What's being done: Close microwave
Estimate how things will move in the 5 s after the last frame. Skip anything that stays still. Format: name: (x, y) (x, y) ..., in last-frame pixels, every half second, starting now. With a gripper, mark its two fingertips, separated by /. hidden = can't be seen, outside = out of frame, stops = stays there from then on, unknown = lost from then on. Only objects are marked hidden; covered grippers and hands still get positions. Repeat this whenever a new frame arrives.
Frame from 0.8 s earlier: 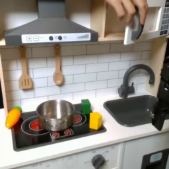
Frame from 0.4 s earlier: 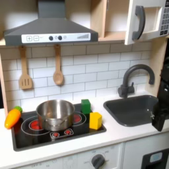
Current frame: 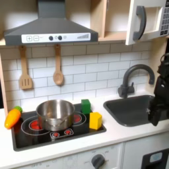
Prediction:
white microwave door: (149, 18) (150, 18) (150, 18) (150, 18) (150, 18) (150, 18) (148, 18) (145, 17) (143, 16) (141, 16) (139, 15)
gripper: (153, 122)/(168, 118) (148, 111)/(163, 108) (143, 102)/(158, 99) (141, 92)/(155, 89) (140, 83)/(155, 81) (137, 78)/(151, 76) (134, 73)/(148, 71) (129, 66)/(143, 64) (123, 62)/(136, 60) (121, 59)/(134, 57) (118, 56)/(131, 54)

